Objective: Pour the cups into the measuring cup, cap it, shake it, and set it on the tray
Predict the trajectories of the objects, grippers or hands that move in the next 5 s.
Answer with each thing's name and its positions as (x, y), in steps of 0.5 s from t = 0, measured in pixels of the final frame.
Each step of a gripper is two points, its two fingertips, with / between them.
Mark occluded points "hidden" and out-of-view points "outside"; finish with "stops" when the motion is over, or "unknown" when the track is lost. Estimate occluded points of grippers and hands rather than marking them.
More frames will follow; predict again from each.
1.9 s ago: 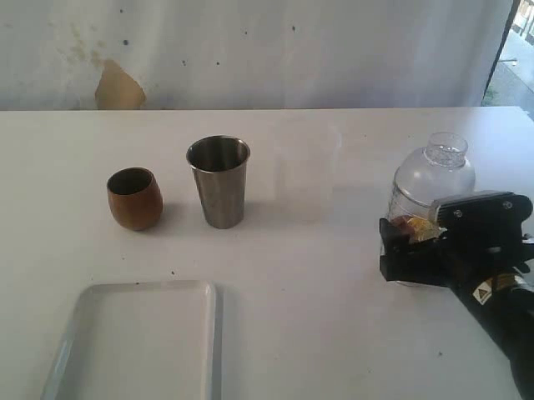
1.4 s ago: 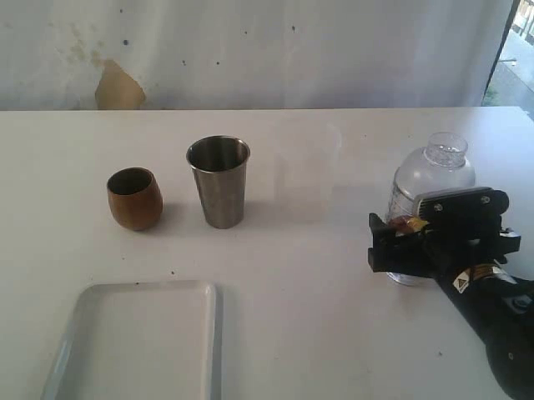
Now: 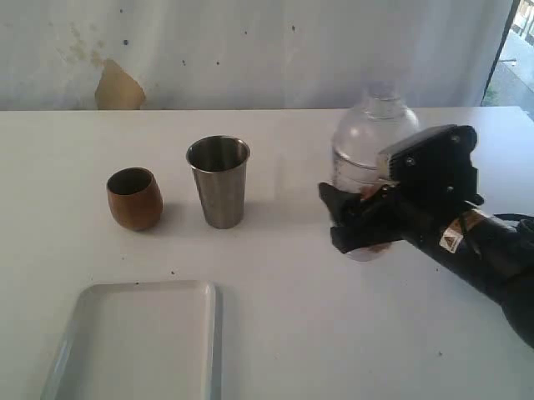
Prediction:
clear plastic shaker with brown pieces: (374, 172) (373, 142) (399, 138) (425, 134) (452, 121) (459, 138) (435, 136) (415, 123) (398, 104) (400, 89) (402, 76)
robot's right gripper: (333, 188)/(392, 164) (328, 160)/(391, 132) (356, 137)/(423, 127) (379, 137)/(446, 142) (384, 128)/(454, 117) (417, 152)/(481, 120) (405, 156)/(452, 110) (395, 146)/(430, 95) (375, 126)/(394, 68) (394, 110)/(394, 51) (396, 98)/(395, 39)

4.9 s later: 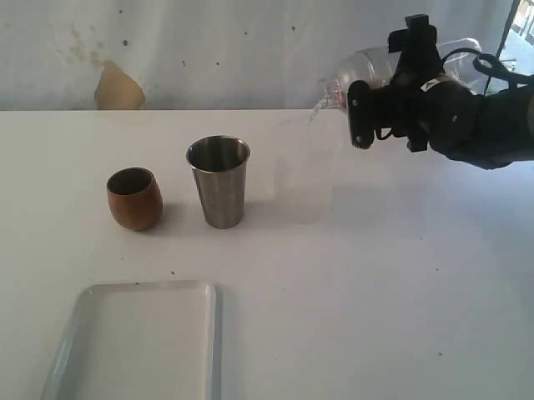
clear plastic shaker with brown pieces: (402, 77) (403, 72) (403, 59) (417, 60) (421, 59) (418, 58) (413, 54) (412, 52) (412, 52) (411, 52) (399, 54)
robot's right gripper: (395, 100)/(394, 41) (396, 93)/(394, 34) (398, 82)/(395, 23) (399, 81)/(393, 23) (419, 83)/(415, 24) (413, 80)/(404, 23) (409, 77)/(396, 22) (408, 75)/(395, 20) (408, 75)/(396, 19) (408, 74)/(395, 19) (398, 72)/(376, 22)

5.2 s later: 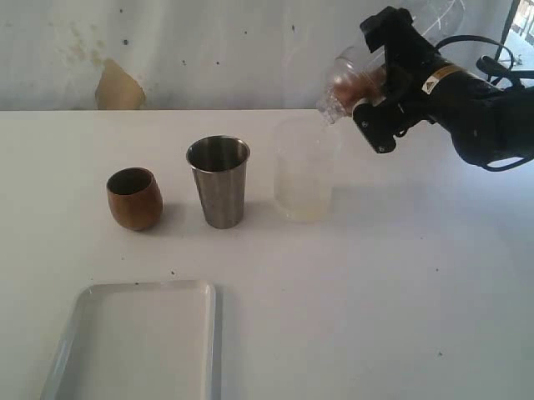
robot's right gripper: (393, 72)/(369, 24) (392, 71)/(368, 23) (392, 70)/(368, 23) (392, 70)/(368, 23) (392, 70)/(368, 23) (392, 70)/(368, 23) (393, 71)/(369, 23) (392, 64)/(368, 15) (389, 69)/(365, 21) (386, 72)/(359, 26) (385, 65)/(357, 20)

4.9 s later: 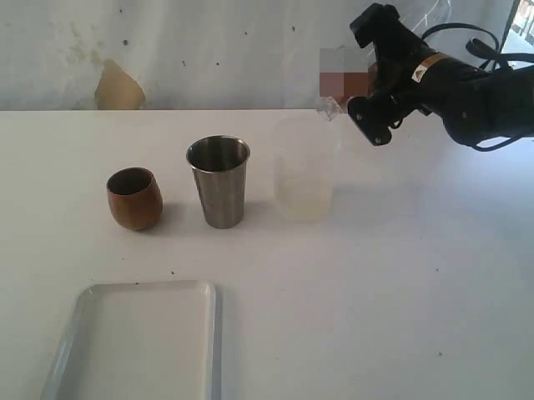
clear plastic shaker with brown pieces: (383, 51) (379, 53) (378, 54) (378, 54) (378, 54) (379, 53) (383, 50) (443, 44) (400, 27) (321, 58) (200, 177)
robot's right gripper: (385, 68)/(358, 22) (382, 65)/(353, 21) (382, 69)/(352, 27) (382, 69)/(352, 27) (382, 70)/(352, 27) (383, 70)/(354, 26) (380, 72)/(357, 23) (428, 41)/(490, 51) (352, 31)/(413, 23) (258, 84)/(303, 51) (157, 248)/(180, 171)

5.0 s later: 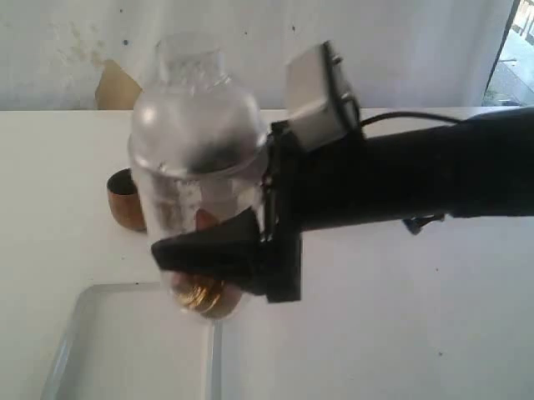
clear plastic shaker with brown pieces: (200, 177) (122, 234) (93, 196) (70, 218) (45, 238) (42, 242) (56, 250) (72, 239) (89, 249) (91, 278) (93, 281)
robot's right gripper: (157, 248)/(180, 171) (85, 300)/(111, 234) (81, 240)/(115, 172) outside/(43, 194) outside/(48, 209) outside/(32, 217) (49, 292)/(95, 217) (8, 245)/(87, 192) (60, 279)/(123, 231) (47, 311)/(106, 254) (36, 310)/(104, 245)

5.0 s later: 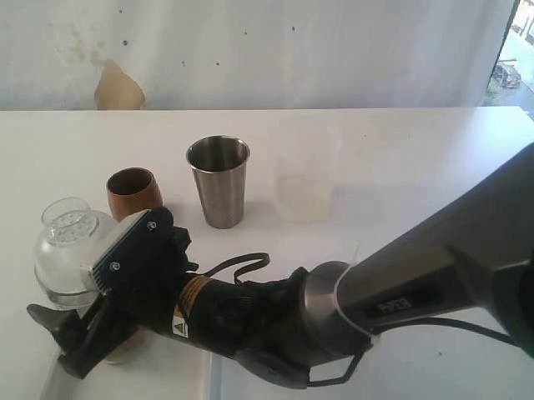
robot's right gripper: (36, 310)/(104, 245) (29, 292)/(100, 227) (19, 276)/(93, 209) (15, 255)/(93, 188) (30, 181)/(75, 147) (125, 65)/(126, 64) (358, 52)/(358, 52) (475, 36)/(475, 36) outside outside outside

